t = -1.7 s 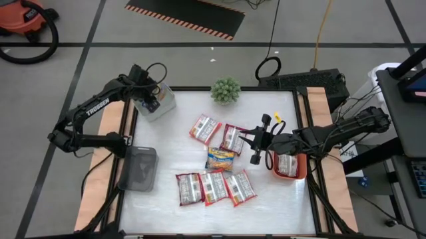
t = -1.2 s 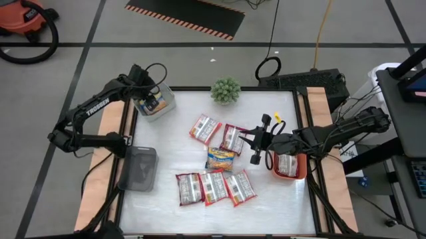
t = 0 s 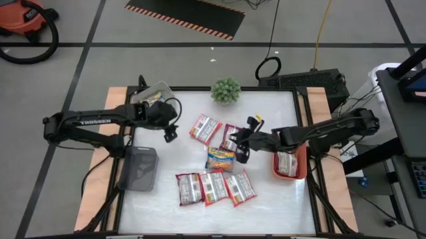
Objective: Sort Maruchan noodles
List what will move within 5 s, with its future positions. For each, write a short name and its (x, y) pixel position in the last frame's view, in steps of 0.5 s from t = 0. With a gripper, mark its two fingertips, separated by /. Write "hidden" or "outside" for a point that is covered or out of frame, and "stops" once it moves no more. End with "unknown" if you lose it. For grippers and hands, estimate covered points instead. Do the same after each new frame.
red Maruchan noodle packet: (240, 188) (240, 188) (240, 188) (240, 188) (240, 188) (241, 188) (241, 187) (239, 181) (231, 165) (223, 149) (221, 140)
robot's left gripper: (173, 118)/(177, 127) (175, 125)/(178, 134) (175, 128)/(178, 138) (175, 129)/(178, 138) (175, 129)/(178, 138) (175, 129)/(178, 138) (175, 129)/(178, 138) (178, 128)/(181, 137) (186, 130)/(187, 141) (194, 136)/(194, 148) (200, 142)/(200, 154)
robot's right gripper: (229, 138)/(230, 135) (225, 145)/(225, 142) (227, 164)/(227, 161) (246, 195)/(247, 192) (252, 199)/(253, 191) (254, 197)/(256, 189) (256, 195)/(258, 188) (255, 191)/(256, 191) (242, 175)/(242, 174) (230, 150)/(230, 150) (229, 132)/(229, 132)

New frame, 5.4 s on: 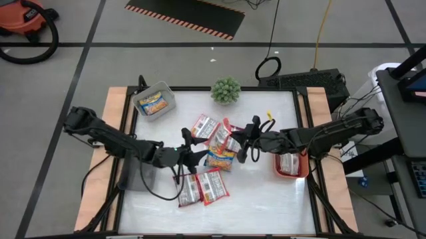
red Maruchan noodle packet: (221, 136) (222, 131) (222, 131) (221, 132) (219, 134) (218, 137) (204, 137) (173, 147) (151, 156) (144, 160) (143, 160)
robot's left gripper: (209, 139)/(209, 150) (216, 135)/(221, 152) (214, 126)/(223, 142) (214, 128)/(222, 142) (215, 132)/(218, 137) (216, 136)/(218, 141) (201, 135)/(203, 141) (173, 137)/(173, 144) (147, 153)/(146, 158) (139, 157)/(139, 162) (139, 159)/(139, 164)
robot's right gripper: (228, 133)/(228, 133) (229, 128)/(229, 128) (227, 127)/(227, 127) (225, 129)/(225, 129) (225, 129)/(225, 129) (229, 131)/(230, 129) (239, 140)/(241, 136) stops

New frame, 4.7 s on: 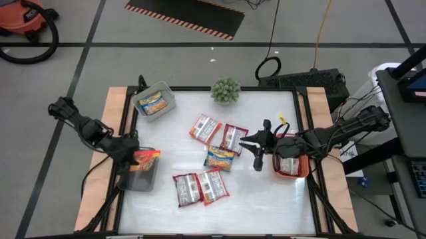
robot's left gripper: (138, 159)/(138, 164) (139, 158)/(139, 165) (139, 157)/(139, 165) (138, 141)/(138, 150) (141, 142)/(143, 151) (143, 146)/(145, 151) (144, 152)/(145, 157) (151, 156)/(151, 161) (167, 144)/(167, 150) (171, 141)/(172, 147) (171, 141)/(171, 147)
robot's right gripper: (239, 143)/(240, 139) (239, 143)/(240, 139) (239, 143)/(240, 139) (238, 142)/(240, 138) (238, 142)/(240, 138) (238, 142)/(240, 138) (238, 142)/(240, 139) (238, 143)/(239, 139) (224, 152)/(225, 147) (211, 162)/(212, 158) (211, 168)/(212, 164)

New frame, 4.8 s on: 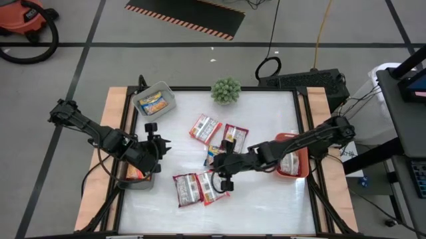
robot's left gripper: (171, 141)/(171, 147) (171, 141)/(171, 147) (171, 141)/(171, 147) (171, 142)/(172, 147) (173, 139)/(173, 145) (173, 137)/(174, 142) (182, 139)/(183, 144) (201, 141)/(201, 152) stops
robot's right gripper: (210, 169)/(210, 164) (212, 161)/(212, 158) (226, 154)/(227, 151) (233, 156)/(234, 149) (239, 152)/(239, 145) (239, 147)/(239, 147) (231, 146)/(231, 146) (228, 146)/(228, 146) (231, 156)/(231, 153) (231, 157)/(231, 151) (231, 153)/(231, 152)

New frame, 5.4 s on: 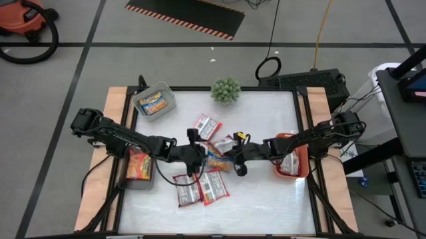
maroon Maruchan noodle packet: (224, 147) (224, 148) (223, 150) (223, 150) (223, 151) (227, 150) (230, 152) (230, 155) (230, 156) (232, 157) (258, 158)
robot's left gripper: (208, 141)/(208, 154) (212, 146)/(211, 158) (218, 147)/(216, 159) (219, 148)/(218, 157) (219, 150)/(218, 155) (223, 148)/(223, 153) (227, 151)/(227, 157) (226, 153)/(226, 159) (225, 154)/(225, 160) (221, 152)/(221, 163) (208, 144)/(208, 157)
robot's right gripper: (223, 153)/(223, 153) (220, 153)/(220, 153) (220, 155)/(220, 155) (219, 155)/(219, 155) (221, 149)/(222, 148) (232, 149)/(233, 142) (235, 156)/(236, 147) (233, 158)/(235, 150) (232, 158)/(232, 152) (234, 158)/(234, 153) (263, 159)/(263, 154)

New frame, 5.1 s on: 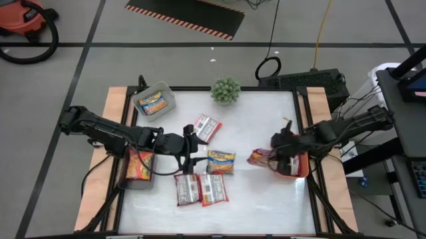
maroon Maruchan noodle packet: (264, 159) (287, 154) (290, 158) (290, 161) (290, 159) stops
robot's left gripper: (208, 144)/(208, 158) (208, 144)/(208, 158) (207, 145)/(207, 158) (207, 145)/(207, 158) (207, 145)/(207, 158) (207, 145)/(207, 158) (207, 145)/(207, 158) (207, 145)/(207, 158) (205, 145)/(205, 159) (194, 148)/(194, 160) (189, 156)/(188, 168)
robot's right gripper: (269, 159)/(270, 154) (296, 154)/(298, 150) (292, 163)/(294, 159) (293, 162)/(295, 157) (292, 158)/(294, 153) (289, 147)/(292, 140) (294, 150)/(295, 149) (295, 147)/(295, 147) (271, 142)/(271, 142) (242, 142)/(242, 142) (240, 140)/(240, 140)

